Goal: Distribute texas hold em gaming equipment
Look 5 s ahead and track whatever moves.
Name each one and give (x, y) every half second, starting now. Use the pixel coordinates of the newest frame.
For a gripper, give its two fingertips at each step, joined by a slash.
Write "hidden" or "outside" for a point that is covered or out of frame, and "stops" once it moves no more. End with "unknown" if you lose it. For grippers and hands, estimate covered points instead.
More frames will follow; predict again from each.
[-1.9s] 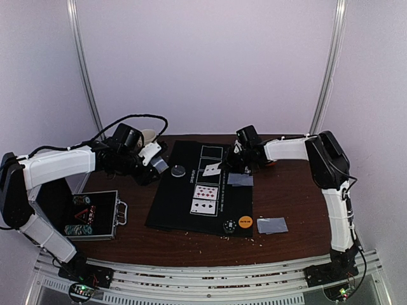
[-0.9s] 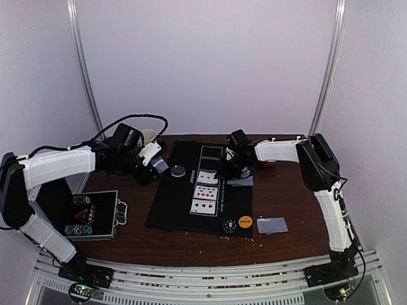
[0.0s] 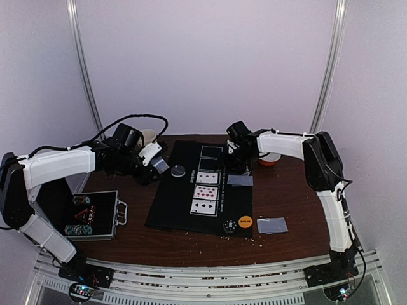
blue-backed playing card: (158, 163) (159, 166) (160, 165) (160, 163) (160, 163) (161, 162) (165, 156) (189, 141) (207, 144) (210, 159) (209, 161)
blue-backed playing card: hidden hidden hidden hidden hidden hidden (167, 153) (189, 141) (207, 144) (210, 159) (209, 161)
right gripper: (220, 165)/(226, 171) (174, 152)/(179, 157) (165, 154)/(170, 158) (164, 151)/(169, 158) (158, 156)/(162, 162) (162, 156)/(164, 159) (170, 150)/(171, 153) (196, 139)/(197, 141) (213, 143)/(214, 146) (215, 159)/(216, 161) (215, 161)/(216, 163)

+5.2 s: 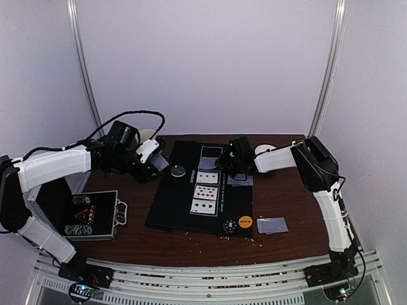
deck of blue-backed cards: (158, 162) (158, 162) (159, 163) (160, 163) (160, 163) (163, 175) (172, 211) (175, 237) (182, 242) (180, 242) (178, 243)
blue-backed playing card: (209, 163) (210, 156) (195, 126) (172, 147) (172, 149) (178, 153) (193, 157) (203, 159) (206, 159) stops
blue-backed playing card: (209, 163) (210, 156) (195, 126) (172, 147) (172, 149) (178, 153) (193, 157) (203, 159) (206, 159) stops
left gripper: (165, 156)/(156, 171) (165, 156)/(156, 171) (166, 157)/(157, 172) (167, 158)/(158, 173) (167, 158)/(158, 173) (169, 169)/(160, 184) (176, 205)/(167, 220) (179, 230)/(171, 246) (183, 234)/(181, 252) (179, 232)/(180, 251) (182, 220)/(169, 227)
right gripper: (216, 162)/(216, 165) (214, 154)/(216, 156) (202, 123)/(203, 125) (179, 141)/(180, 143) (179, 143)/(180, 145) (185, 147)/(186, 149) (200, 151)/(201, 154) (210, 152)/(211, 155) (213, 152)/(214, 155) stops

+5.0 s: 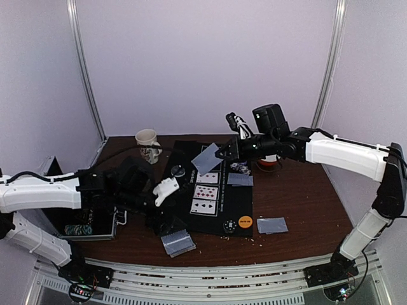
blue-backed playing card: (207, 159) (183, 168) (178, 167) (178, 167) (176, 167) (174, 167) (174, 166) (174, 166) (176, 169) (182, 175) (194, 182)
blue-backed playing card: (207, 159) (183, 168) (178, 167) (178, 167) (176, 168) (174, 167) (174, 166) (174, 166) (174, 168) (175, 173) (177, 178)
left gripper: (183, 224)/(169, 230) (171, 176)/(170, 180) (168, 177)/(167, 180) (170, 177)/(170, 180) (170, 179)/(169, 182) (166, 181)/(165, 184) (164, 180)/(162, 182) (162, 178)/(161, 182) (163, 176)/(162, 180) (166, 176)/(165, 181) (172, 181)/(171, 184)
right gripper: (215, 152)/(216, 155) (193, 161)/(194, 163) (188, 158)/(189, 161) (187, 160)/(188, 162) (185, 162)/(186, 164) (184, 161)/(185, 164) (183, 160)/(184, 163) (183, 160)/(184, 163) (184, 163)/(185, 166) (189, 170)/(190, 173) (199, 177)/(200, 180)

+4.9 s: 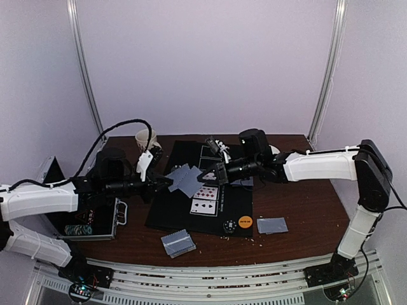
blue-backed playing card: (191, 182) (200, 182) (212, 149) (210, 155) (208, 161) stops
blue-backed playing card: (179, 177) (172, 180) (158, 167) (157, 166) (156, 166) (156, 166) (156, 166) (156, 166) (156, 166) (156, 166) (160, 164)
left gripper: (173, 180)/(172, 184) (167, 182)/(166, 185) (154, 171)/(153, 174) (153, 170)/(152, 173) (153, 169)/(151, 172) (153, 169)/(151, 172) (153, 169)/(151, 172) (153, 169)/(151, 172) (153, 169)/(151, 172) (153, 169)/(151, 172) (156, 167)/(155, 170)
right gripper: (197, 177)/(198, 180) (205, 178)/(206, 180) (214, 150)/(215, 153) (210, 154)/(212, 157) (209, 159)/(210, 161) (212, 161)/(213, 163) (212, 161)/(213, 164) (211, 160)/(214, 165) (212, 160)/(215, 165) (213, 159)/(217, 164) (206, 149)/(212, 154)

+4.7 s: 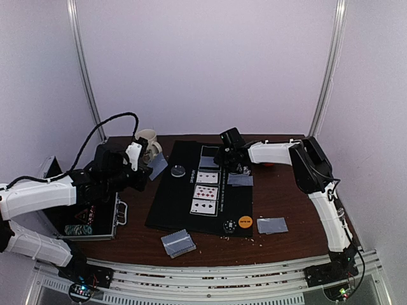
blue-backed playing card: (156, 166) (164, 162) (170, 157) (172, 156) (173, 157) (202, 138) (213, 140) (212, 147) (212, 152) stops
left gripper: (153, 169)/(151, 172) (159, 165)/(158, 167) (163, 161)/(162, 163) (165, 159)/(164, 161) (166, 160)/(165, 163) (162, 163)/(153, 173) (158, 165)/(146, 180) stops
right gripper: (214, 158)/(218, 164) (199, 141)/(207, 144) (188, 137)/(194, 140) (182, 144)/(184, 149) (178, 149)/(179, 152) (204, 134)/(205, 136) (214, 137)/(216, 139) (215, 145)/(216, 147) (216, 150)/(217, 152) stops

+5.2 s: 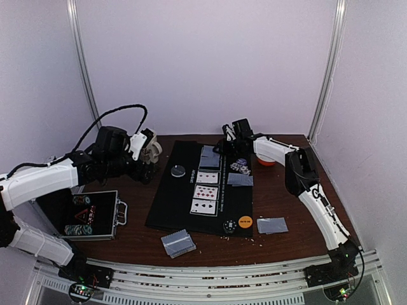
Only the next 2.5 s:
left gripper: (157, 166)/(146, 182) (157, 166)/(146, 182) (152, 162)/(141, 177) (125, 163)/(122, 178) (102, 165)/(107, 179) (106, 172)/(110, 186)
right gripper: (213, 148)/(216, 152) (212, 128)/(218, 134) (237, 96)/(244, 107) (277, 136)/(279, 150) (309, 170)/(308, 186) (305, 171)/(304, 188)

